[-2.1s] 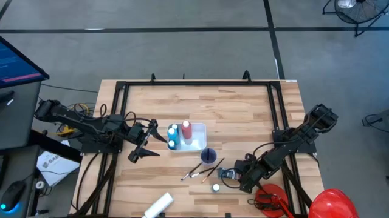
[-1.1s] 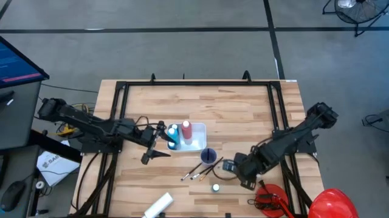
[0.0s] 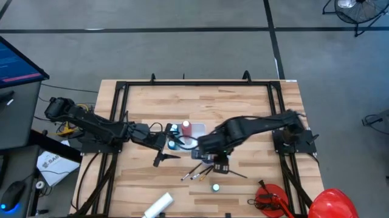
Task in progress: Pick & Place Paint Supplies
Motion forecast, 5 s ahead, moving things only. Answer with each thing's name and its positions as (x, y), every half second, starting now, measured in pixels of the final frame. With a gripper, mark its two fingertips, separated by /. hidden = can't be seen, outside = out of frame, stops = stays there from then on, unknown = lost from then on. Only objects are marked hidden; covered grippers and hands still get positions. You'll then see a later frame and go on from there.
gray paint bottle: (204, 154) (191, 152) (193, 152) (191, 152) (188, 150) (186, 148) (180, 146) (167, 140) (159, 133) stops
robot's left gripper: (185, 145)/(181, 158) (184, 145)/(180, 158) (191, 147)/(188, 159) (193, 147)/(190, 159) (193, 145)/(191, 157) (192, 146)/(191, 155) (178, 142)/(177, 151) (167, 138)/(165, 147) (159, 132)/(157, 140) (156, 133)/(154, 142) (155, 135)/(153, 145)
robot's right gripper: (218, 160)/(219, 151) (205, 158)/(206, 149) (206, 155)/(207, 146) (205, 155)/(206, 146) (202, 154)/(202, 145) (200, 154)/(201, 144) (188, 143)/(189, 131) (172, 156)/(170, 141) (179, 141)/(179, 130) (199, 128)/(199, 119) (180, 134)/(180, 123)

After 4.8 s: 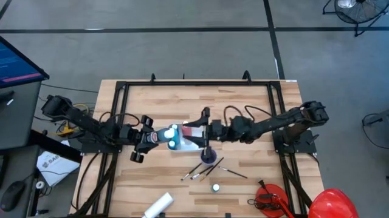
gray paint bottle: (160, 136) (154, 131) (152, 134) (151, 136) (152, 137) (152, 139) (152, 137) (153, 135) (154, 134) stops
robot's left gripper: (160, 135)/(158, 144) (155, 130)/(153, 140) (154, 133)/(151, 143) (154, 135)/(151, 145) (154, 135)/(151, 145) (154, 136)/(151, 146) (155, 135)/(151, 145) stops
robot's right gripper: (183, 134)/(183, 124) (176, 133)/(176, 121) (173, 132)/(174, 120) (164, 149)/(164, 137) (165, 149)/(165, 135) (160, 149)/(160, 128) (156, 141)/(159, 120) (155, 137)/(157, 117) (151, 137)/(153, 118) (151, 136)/(153, 117) (151, 136)/(153, 121)

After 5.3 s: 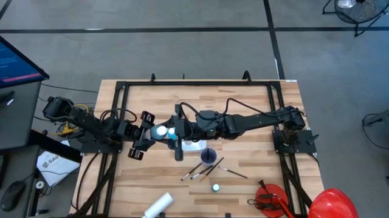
gray paint bottle: (158, 133) (165, 130) (179, 128) (194, 125) (203, 126) (201, 130) (200, 130) (200, 129) (202, 128) stops
robot's left gripper: (158, 133)/(154, 144) (164, 125)/(163, 137) (153, 117)/(154, 130) (153, 120)/(152, 134) stops
robot's right gripper: (153, 134)/(154, 124) (160, 132)/(162, 123) (174, 129)/(177, 120) (185, 130)/(188, 123) (201, 124)/(204, 117) (196, 133)/(199, 127) (196, 133)/(199, 127) (196, 133)/(199, 126) (199, 128)/(203, 122) stops

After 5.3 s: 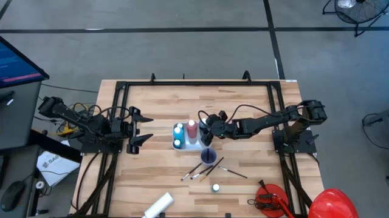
robot's left gripper: (153, 120)/(153, 134) (153, 120)/(153, 134) (153, 120)/(153, 134) (153, 120)/(153, 134) (153, 121)/(153, 135) (153, 121)/(152, 135) (160, 141)/(157, 154) (164, 160)/(160, 170) (175, 177)/(172, 186) (184, 175)/(184, 183) (185, 176)/(186, 183)
robot's right gripper: (200, 127)/(205, 121) (199, 128)/(205, 121) (199, 128)/(204, 121) (198, 129)/(203, 121) (198, 126)/(204, 117) (191, 147)/(194, 135) (184, 181)/(180, 169) (183, 183)/(180, 171) (185, 187)/(182, 175) (192, 189)/(193, 176) (199, 198)/(200, 184)

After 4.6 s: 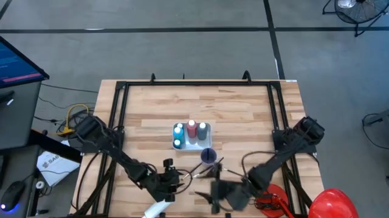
black paintbrush with dark bristles: (191, 171) (191, 171) (191, 171) (193, 174) (190, 172) (186, 179) (187, 184) (188, 185) (188, 187) (186, 190) (173, 193)
black paintbrush with white bristles: (202, 172) (202, 172) (204, 172) (206, 180) (207, 186) (207, 187) (207, 187) (207, 187) (207, 187) (207, 187) hidden
robot's left gripper: (184, 175)/(184, 183) (185, 176)/(185, 183) (182, 172)/(184, 179) (183, 174)/(183, 175) (181, 173)/(181, 173) (175, 181)/(175, 181) (179, 185)/(179, 186) (179, 186)/(179, 186) (179, 187)/(179, 187) (175, 187)/(174, 193) (147, 172)/(150, 183)
robot's right gripper: (195, 191)/(196, 177) (199, 197)/(200, 184) (198, 196)/(199, 182) (199, 196)/(199, 183) (198, 191)/(199, 178) (198, 191)/(198, 179) (194, 191)/(194, 179) (196, 190)/(196, 183) (197, 188)/(197, 187) (195, 190)/(195, 190) (183, 193)/(183, 193)

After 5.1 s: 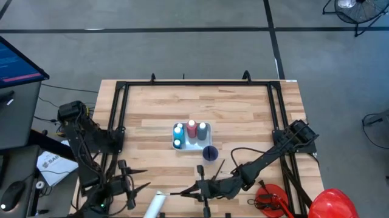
black paintbrush with dark bristles: (170, 194) (170, 194) (175, 201) (177, 202) (171, 192) (170, 192) (172, 190) (174, 189) (180, 185) (185, 184) (189, 183)
robot's left gripper: (149, 170)/(151, 181) (160, 154)/(164, 163) (177, 182)/(176, 194) (164, 191)/(159, 205) (169, 188)/(166, 202) (169, 188)/(166, 200) (169, 193)/(168, 194) (176, 189)/(176, 189) (183, 183)/(183, 184) (186, 181)/(186, 182) (186, 179)/(185, 183)
robot's right gripper: (180, 193)/(180, 193) (179, 193)/(179, 193) (184, 202)/(184, 202) (184, 200)/(184, 199) (180, 194)/(180, 193) (179, 192)/(179, 192) (179, 191)/(179, 190) (180, 193)/(179, 189) (181, 188)/(181, 184) (181, 186)/(181, 180) (181, 182)/(181, 181)

